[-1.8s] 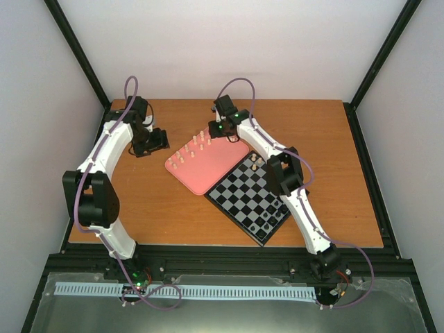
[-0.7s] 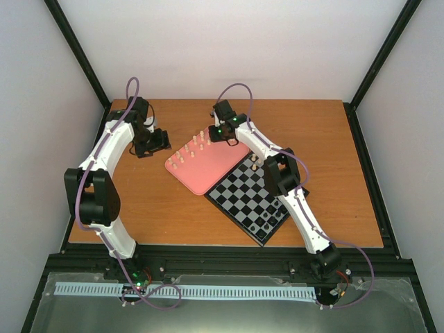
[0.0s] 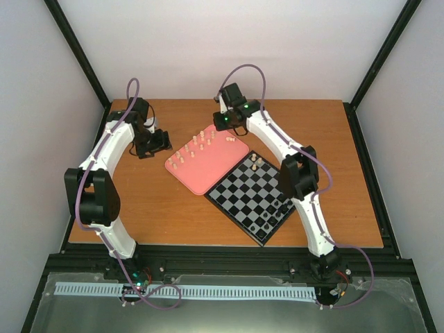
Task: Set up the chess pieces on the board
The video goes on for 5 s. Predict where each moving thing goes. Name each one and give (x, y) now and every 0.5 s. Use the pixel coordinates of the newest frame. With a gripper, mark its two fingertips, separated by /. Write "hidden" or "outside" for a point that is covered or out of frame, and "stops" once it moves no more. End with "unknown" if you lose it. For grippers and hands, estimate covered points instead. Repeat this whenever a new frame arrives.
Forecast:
robot's right gripper: (217, 125)/(219, 124) (245, 162)/(247, 161) (249, 173)/(252, 173) (247, 170)/(250, 169) (248, 170)/(250, 169) (249, 174)/(252, 174) (245, 170)/(253, 168) (237, 150)/(239, 149) (238, 160)/(239, 159) (241, 165)/(243, 165) (244, 167)/(245, 166)

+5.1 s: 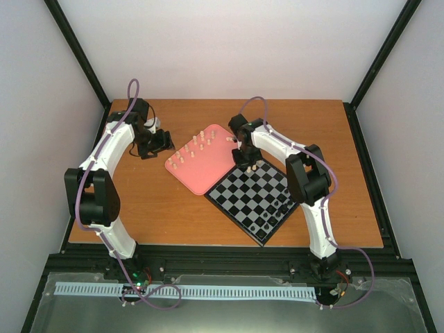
white knight: (230, 139) (230, 139) (230, 139) hidden hidden (232, 142) (232, 142) hidden hidden hidden (225, 127)
robot's right gripper: (244, 167)/(245, 166) (245, 169)/(246, 169) (240, 165)/(243, 164) (224, 136)/(235, 134) (223, 138)/(234, 135) (223, 140)/(232, 137) (224, 137)/(231, 135) (227, 139)/(235, 138) (228, 143)/(235, 142) (229, 145)/(231, 144) (228, 138)/(231, 138)

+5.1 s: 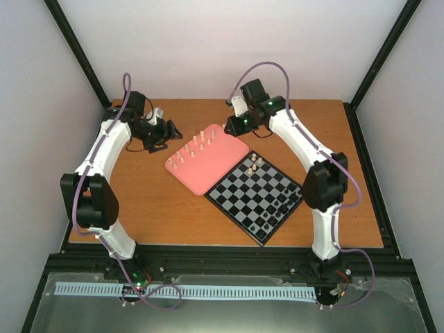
white knight: (225, 127) (208, 151) (206, 149) (206, 148) (207, 148) hidden hidden (225, 152) (237, 156) (248, 160) hidden
robot's left gripper: (169, 147)/(183, 137) (200, 147)/(209, 134) (204, 151)/(210, 142) (206, 149)/(209, 144) (207, 148)/(208, 146) (208, 148)/(209, 146) (210, 146)/(211, 145) (233, 155)/(235, 155) (239, 154)/(240, 154) (248, 158)/(250, 158) (246, 158)/(248, 158)
robot's right gripper: (225, 132)/(228, 132) (209, 156)/(211, 155) (208, 153)/(210, 151) (208, 150)/(210, 149) (209, 150)/(211, 149) (209, 150)/(213, 148) (215, 146)/(227, 141) (260, 139)/(277, 137) (272, 143)/(289, 142) (278, 143)/(296, 143) (280, 144)/(298, 144)

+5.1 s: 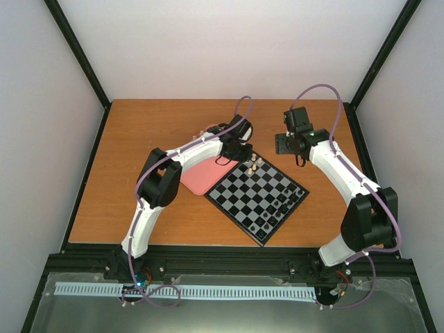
robot's left gripper: (246, 158)/(248, 159) (247, 158)/(249, 159) (247, 159)/(249, 159) (241, 163)/(248, 165) (241, 160)/(250, 162) (241, 148)/(247, 149) (236, 153)/(236, 153) (239, 160)/(239, 160) (244, 162)/(244, 162) stops

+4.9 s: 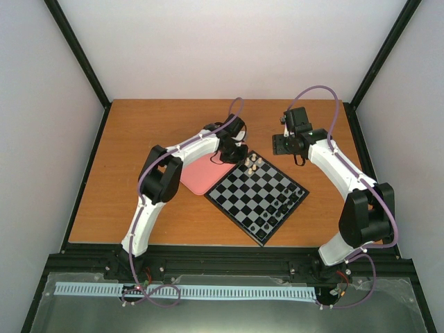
white bishop: hidden hidden hidden (213, 135) hidden hidden hidden hidden hidden hidden (236, 166)
robot's left gripper: (245, 164)/(245, 164) (238, 162)/(241, 162) (221, 138)/(234, 139) (212, 133)/(226, 135) (209, 127)/(222, 130) (205, 129)/(217, 131) (208, 131)/(218, 133) (211, 133)/(217, 134) (212, 133)/(214, 133) (216, 127)/(218, 127) (232, 165)/(234, 166)
robot's right gripper: (276, 145)/(293, 144) (275, 145)/(294, 144) (269, 139)/(288, 138) (265, 134)/(284, 133) stops

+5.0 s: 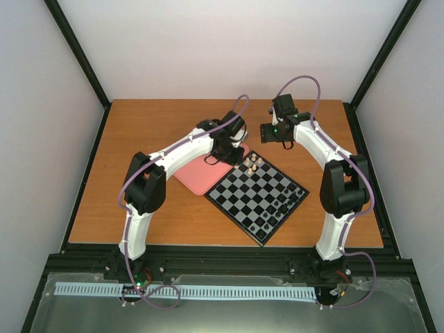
robot's left gripper: (234, 161)/(236, 162) (232, 165)/(234, 166) (241, 162)/(244, 162) (242, 164)/(245, 164) (241, 164)/(243, 165) (241, 164)/(243, 164) (240, 164)/(245, 166) (238, 164)/(246, 166) (229, 147)/(241, 151) (208, 134)/(218, 137) (209, 134)/(219, 137)
robot's right gripper: (263, 136)/(281, 136) (262, 136)/(286, 135) (269, 133)/(292, 134) (273, 133)/(296, 134) (272, 132)/(296, 134) (272, 133)/(296, 134) (272, 133)/(295, 135) stops

